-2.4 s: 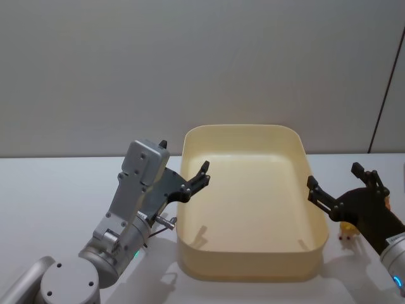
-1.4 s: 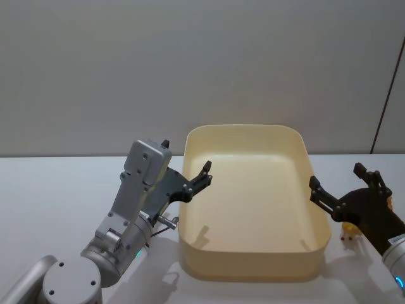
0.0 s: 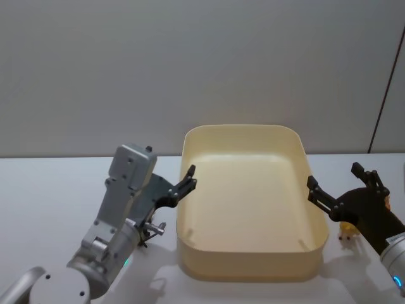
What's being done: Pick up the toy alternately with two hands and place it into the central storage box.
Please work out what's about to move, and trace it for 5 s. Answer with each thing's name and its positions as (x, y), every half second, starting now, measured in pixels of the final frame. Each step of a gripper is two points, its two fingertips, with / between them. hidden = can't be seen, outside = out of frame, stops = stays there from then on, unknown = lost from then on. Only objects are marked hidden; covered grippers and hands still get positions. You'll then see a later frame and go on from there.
black toy animal: (146, 220) (146, 220) (146, 220) (146, 220) (146, 220) (146, 220) (148, 219) (143, 201) (146, 171) (174, 146) (198, 167)
robot's left gripper: (147, 150)/(189, 168) (113, 177)/(156, 190) (107, 204)/(147, 218) (106, 218)/(145, 230) (117, 211)/(154, 221) (127, 210)/(161, 221) (138, 213)/(156, 219) (134, 198)/(146, 203) (134, 165)/(146, 169) (166, 142)/(178, 148) (195, 122)/(211, 131)

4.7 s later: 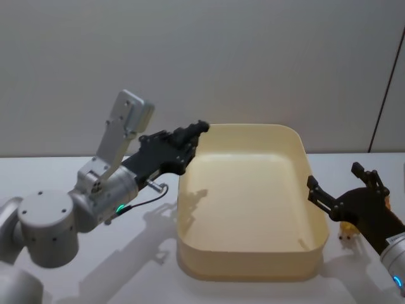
black toy animal: (189, 138) (203, 187) (217, 183) stops
robot's left gripper: (181, 133)/(193, 139) (198, 116)/(220, 129) (198, 109)/(232, 130) stops
robot's right gripper: (311, 178)/(353, 164) (311, 178)/(353, 164) (311, 178)/(353, 164) (311, 178)/(353, 164) (311, 178)/(353, 164) (311, 178)/(353, 164) (331, 181)/(373, 167) (365, 198)/outside (388, 222)/outside (387, 225)/outside (383, 220)/outside

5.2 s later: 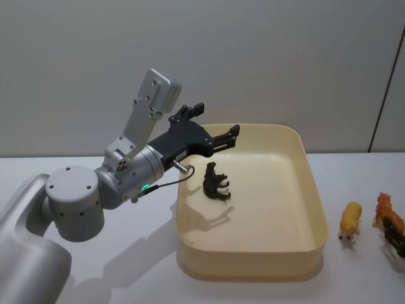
orange toy tiger: (389, 219) (392, 217) (393, 207) (392, 170) (364, 134) (324, 165) (282, 211) (274, 220) stops
robot's right gripper: (386, 218)/outside (391, 216)/(403, 212) (391, 210)/(404, 206) (395, 171)/outside (366, 132)/(378, 127) (306, 129)/(317, 123) (264, 145)/(286, 129) (277, 139)/(312, 117) (322, 143)/(359, 122) (352, 181)/(389, 159) (364, 216)/(400, 190)

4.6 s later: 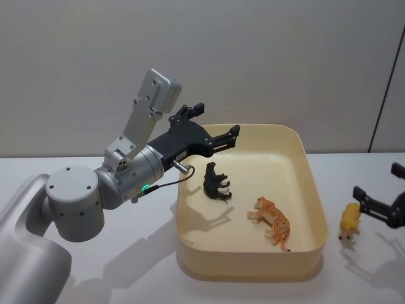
yellow toy animal: (350, 220) (350, 220) (350, 220) (350, 220) (350, 220) (350, 220) (351, 215) (352, 210) (355, 191) (346, 156) (315, 142)
robot's right gripper: (356, 189)/(393, 166) (365, 219)/(401, 193) (365, 233)/(400, 208) (351, 232)/(386, 208) (337, 226)/(372, 205) (332, 224)/(367, 204) (337, 219)/(361, 206) (344, 215)/(356, 209) (347, 201)/(359, 194) (342, 159)/(355, 152) (304, 146)/(316, 138)

